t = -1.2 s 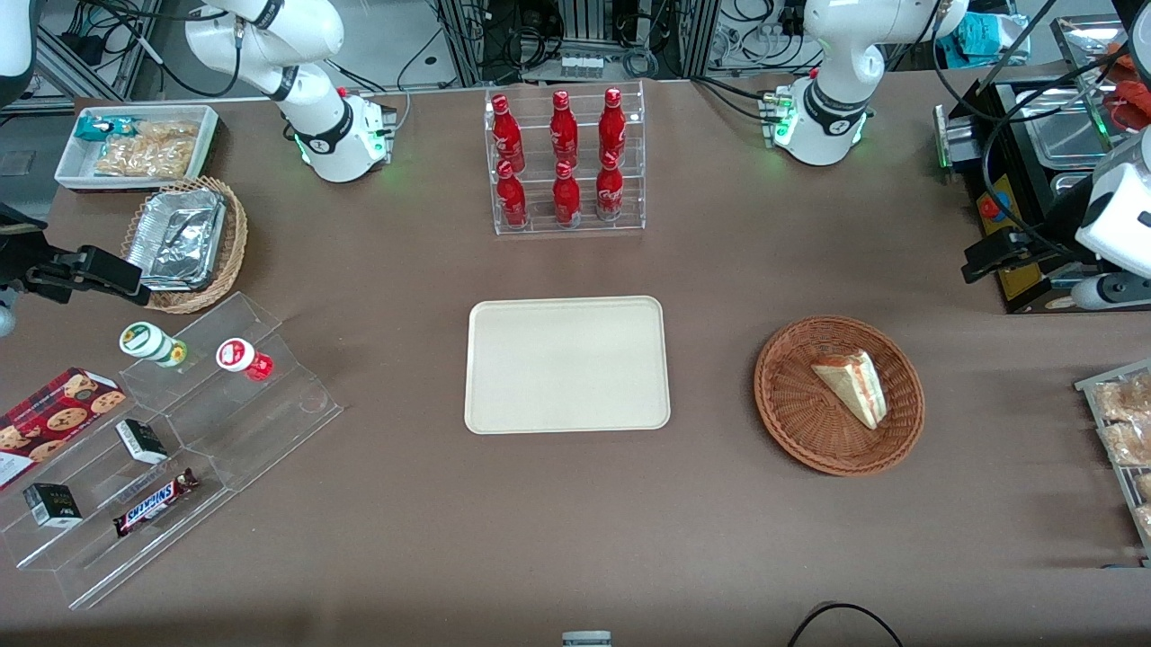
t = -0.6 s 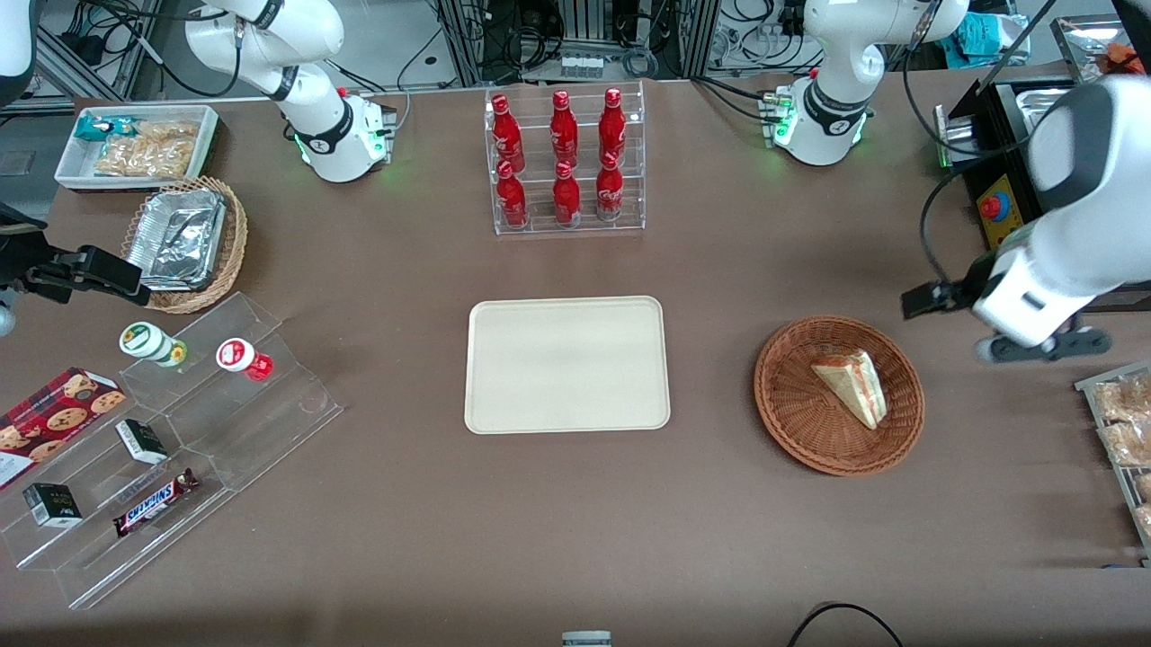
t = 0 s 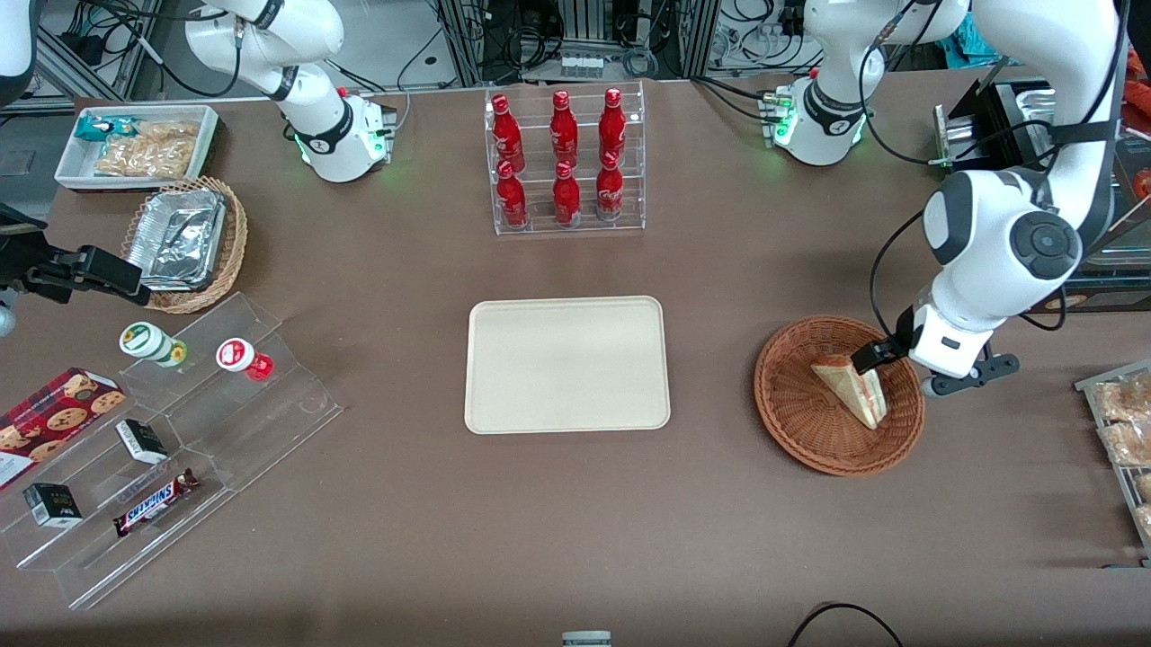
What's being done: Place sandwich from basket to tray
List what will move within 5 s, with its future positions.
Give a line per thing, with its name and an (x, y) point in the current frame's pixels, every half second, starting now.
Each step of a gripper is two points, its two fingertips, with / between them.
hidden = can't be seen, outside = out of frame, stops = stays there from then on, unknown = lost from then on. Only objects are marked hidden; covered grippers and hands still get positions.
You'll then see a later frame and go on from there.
triangular sandwich: (854, 386) (854, 386) (856, 389) (852, 391) (796, 386) (695, 379) (608, 369) (575, 358) stops
gripper: (860, 370)/(909, 354) (855, 377)/(886, 343) (839, 382)/(865, 353) (852, 378)/(859, 371) (796, 366)/(804, 364) (686, 351)/(693, 350) (605, 344)/(612, 343) (572, 337)/(579, 336) (555, 342)/(592, 338) (612, 347)/(664, 334) (731, 345)/(787, 339)

